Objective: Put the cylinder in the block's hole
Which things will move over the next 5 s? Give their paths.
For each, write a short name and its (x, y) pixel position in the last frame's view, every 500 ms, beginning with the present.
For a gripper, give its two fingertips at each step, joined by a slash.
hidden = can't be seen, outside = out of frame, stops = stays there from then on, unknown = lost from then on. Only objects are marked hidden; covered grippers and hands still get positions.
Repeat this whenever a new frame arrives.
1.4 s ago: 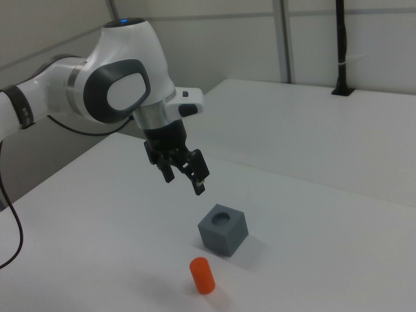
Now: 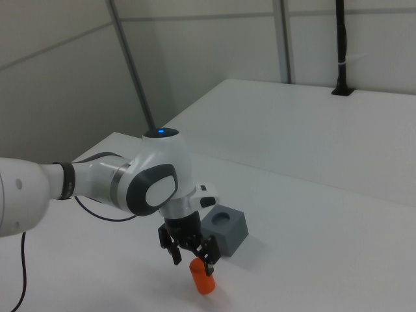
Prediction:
orange cylinder: (202, 276) (204, 274) (208, 262) (215, 236) (222, 209) (219, 210) stops
gripper: (209, 273)/(180, 263) (209, 278)/(188, 271) (211, 258)/(195, 252) (214, 213)/(198, 210) (226, 210)/(210, 207) (223, 211)/(208, 208) (220, 214)/(205, 211) (225, 213)/(200, 208) (214, 196)/(187, 188) (190, 197)/(162, 187) (184, 199)/(156, 187)

